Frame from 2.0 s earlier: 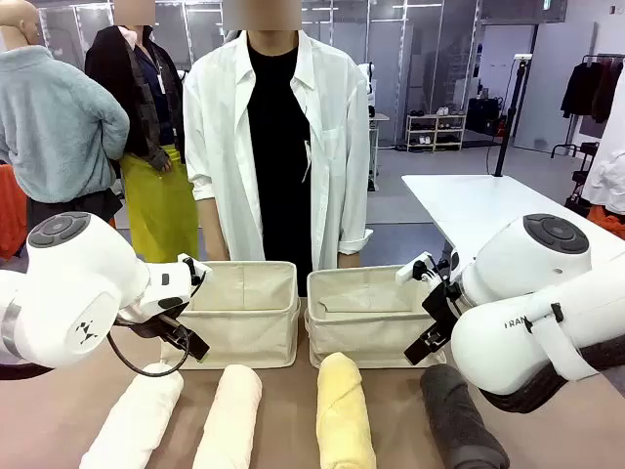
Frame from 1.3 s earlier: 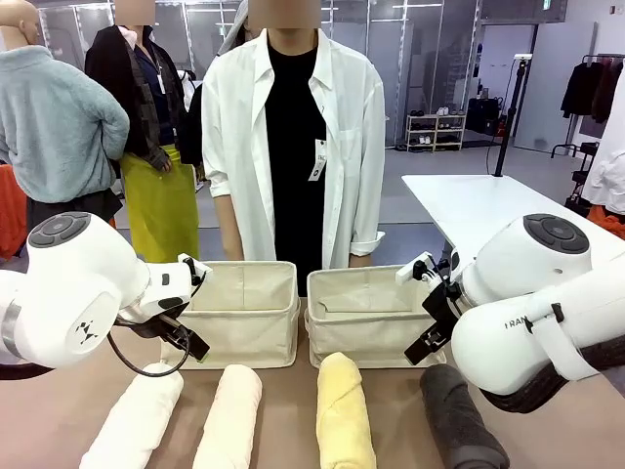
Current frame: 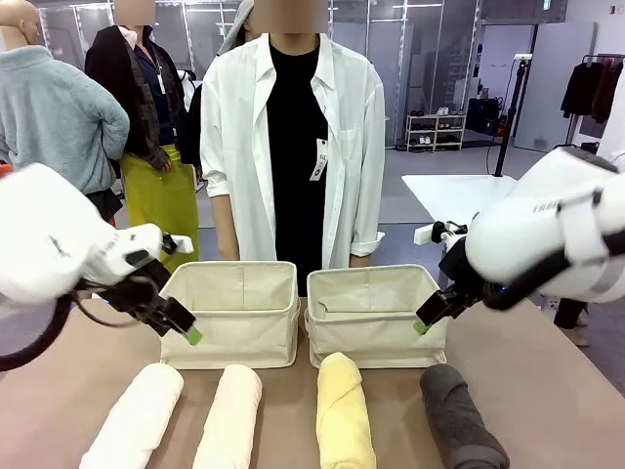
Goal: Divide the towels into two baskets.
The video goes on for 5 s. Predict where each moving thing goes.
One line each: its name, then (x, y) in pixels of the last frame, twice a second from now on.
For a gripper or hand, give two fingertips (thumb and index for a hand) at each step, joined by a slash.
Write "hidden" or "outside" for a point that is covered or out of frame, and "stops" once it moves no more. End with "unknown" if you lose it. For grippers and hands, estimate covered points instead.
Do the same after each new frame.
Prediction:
hand on the left: (244, 286)/(237, 303) (244, 286)/(237, 303) (245, 286)/(238, 303) (247, 285)/(241, 302) (251, 277)/(244, 294) (252, 251)/(243, 271) (246, 238)/(237, 261) (245, 240)/(237, 265) (241, 240)/(233, 266) (236, 239)/(228, 264) (235, 241)/(227, 266)
hand on the right: (350, 292)/(355, 308) (350, 292)/(356, 308) (351, 292)/(357, 308) (353, 292)/(359, 308) (357, 292)/(363, 308) (377, 292)/(383, 307) (395, 291)/(401, 307) (396, 292)/(402, 308) (379, 292)/(385, 308) (362, 292)/(368, 307) (361, 290)/(366, 306)
robot's left gripper: (198, 340)/(170, 330) (142, 312)/(134, 329) (33, 302)/(48, 327) outside outside outside outside outside outside (38, 337)/(32, 344) (88, 368)/(72, 364)
robot's right gripper: (451, 316)/(420, 330) (465, 319)/(448, 311) (578, 335)/(577, 306) outside stops

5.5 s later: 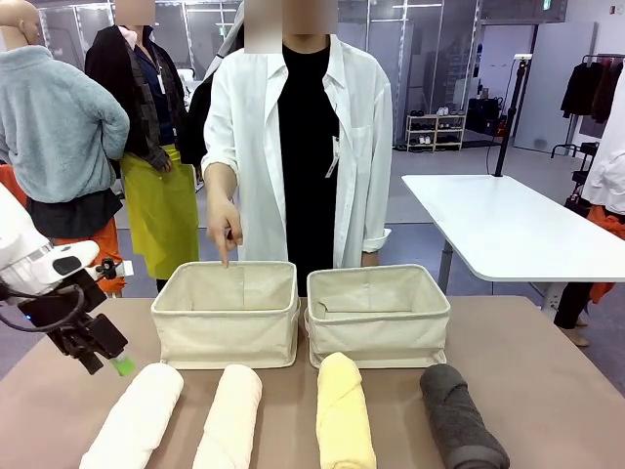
white rolled towel: (134, 423) (134, 423) (136, 425) (138, 428) (139, 428) (124, 414) (78, 376) (83, 350) (112, 308) (152, 269) (205, 259)
hand on the left: (234, 243)/(226, 268) (233, 242)/(225, 267) (233, 243)/(224, 267) (233, 243)/(224, 267) (233, 243)/(225, 268) (234, 244)/(225, 269) (234, 244)/(225, 270) (234, 245)/(224, 270) (233, 246)/(224, 271) (234, 246)/(226, 271) (241, 246)/(238, 267)
robot's left gripper: (128, 374)/(101, 371) (143, 395)/(113, 391) (149, 413)/(115, 412) (155, 438)/(129, 437) (150, 439)/(142, 438) (139, 420)/(129, 418) (88, 388)/(93, 376) (86, 358)/(100, 342) (94, 348)/(108, 332) (154, 273)/(167, 261) (205, 265)/(215, 256)

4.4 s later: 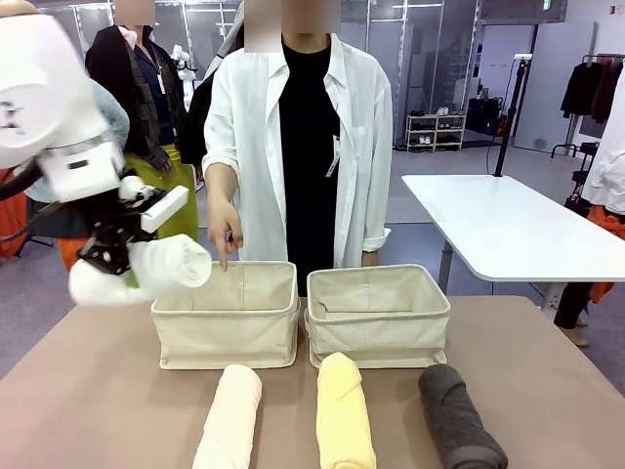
white rolled towel: (140, 272) (203, 256) (214, 272) (221, 300) (226, 317) stops
hand on the left: (233, 246)/(225, 272) (237, 246)/(230, 271) (257, 244)/(270, 254) (254, 263)/(253, 279) (252, 274)/(243, 294) (253, 274)/(244, 294) (253, 274)/(244, 294) (253, 273)/(244, 294) (254, 273)/(245, 294) (258, 272)/(248, 293) (267, 270)/(258, 291)
robot's left gripper: (140, 282)/(153, 269) (201, 264)/(211, 254) (211, 283)/(224, 266) (213, 287)/(230, 264) (213, 285)/(229, 261) (215, 286)/(231, 263) (194, 275)/(210, 254) (106, 278)/(125, 269) (22, 296)/(41, 303) outside outside

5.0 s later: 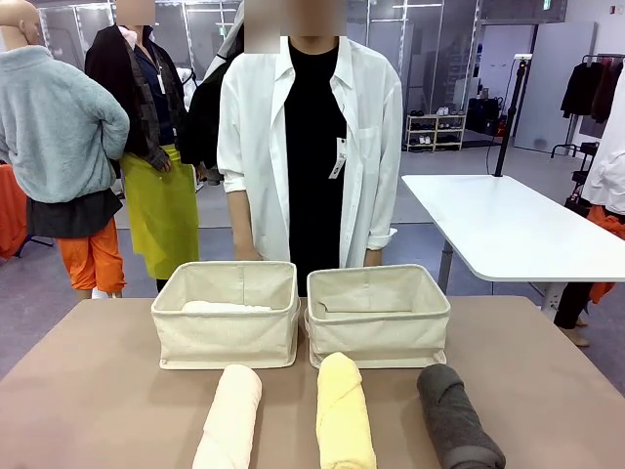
dark gray rolled towel: (461, 422) (461, 422) (461, 422) (461, 422) (461, 422) (461, 422) (459, 423) (457, 423) (458, 423) (481, 396) (493, 367)
hand on the left: (267, 270)/(258, 291) (286, 271)/(278, 293) (291, 271)/(282, 292) (285, 271)/(276, 292) (264, 268)/(255, 291) (248, 270)/(238, 292) (246, 271)/(237, 292) (248, 271)/(239, 292) (249, 271)/(241, 292) stops
hand on the right: (362, 285)/(368, 301) (356, 230)/(359, 246) (373, 245)/(389, 273) (368, 246)/(382, 273) (357, 247)/(371, 275) (347, 246)/(364, 275) (347, 245)/(363, 274) (348, 244)/(364, 273) (349, 243)/(365, 272) stops
robot's right gripper: outside outside outside outside/(614, 317) (538, 353)/(506, 333) (495, 369)/(457, 355) (459, 396)/(418, 384) (444, 408)/(409, 403) (433, 405)/(419, 404) (452, 386)/(435, 393) (433, 352)/(431, 372)

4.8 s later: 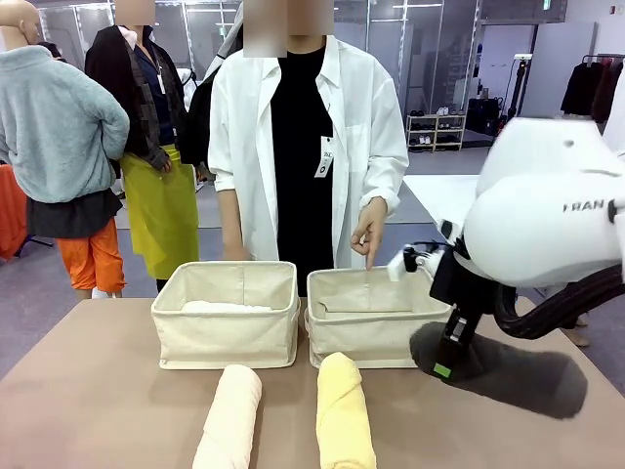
dark gray rolled towel: (498, 370) (486, 362) (467, 338) (437, 289) (394, 268) (386, 267) (378, 278) (366, 293) (361, 302) (356, 311) (355, 313)
hand on the right: (353, 242)/(368, 271) (353, 243)/(369, 272) (353, 244)/(369, 274) (353, 244)/(369, 274) (351, 245)/(367, 274) (351, 246)/(366, 274) (351, 249)/(365, 275) (353, 255)/(365, 279) (355, 265)/(366, 286) (358, 275)/(366, 293) (359, 281)/(366, 298)
robot's right gripper: (451, 362)/(442, 377) (428, 358)/(429, 379) (430, 355)/(431, 375) (394, 289)/(399, 308) (356, 275)/(362, 290) (358, 275)/(363, 289) (353, 275)/(358, 294) (351, 269)/(358, 294) stops

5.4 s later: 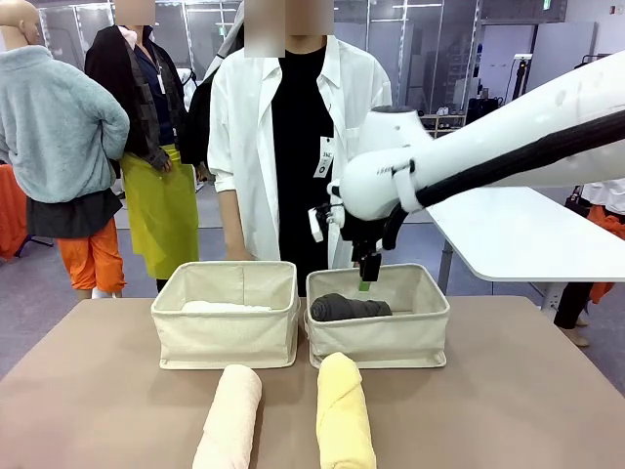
hand on the left: (259, 271)/(249, 292) (258, 271)/(248, 293) (258, 272)/(248, 293) (258, 272)/(248, 293) (260, 271)/(250, 292) (272, 271)/(263, 292) (276, 272)/(267, 292) (277, 269)/(268, 291) (268, 268)/(257, 290) (253, 270)/(244, 291) (252, 271)/(242, 292)
hand on the right: (359, 283)/(366, 300) (359, 283)/(365, 301) (356, 283)/(363, 301) (357, 283)/(364, 301) (359, 283)/(366, 301) (367, 258)/(378, 278) (376, 246)/(392, 269) (372, 252)/(389, 278) (368, 251)/(387, 278) (362, 249)/(382, 277) (357, 248)/(377, 277)
robot's right gripper: (356, 261)/(362, 288) (414, 246)/(406, 262) (495, 290)/(485, 281) (613, 341)/(617, 311) (618, 368)/(618, 335) (623, 360)/outside (622, 361)/(623, 327) (604, 354)/(600, 320) (501, 350)/(469, 317) (430, 381)/(386, 360) (395, 407)/(347, 392)

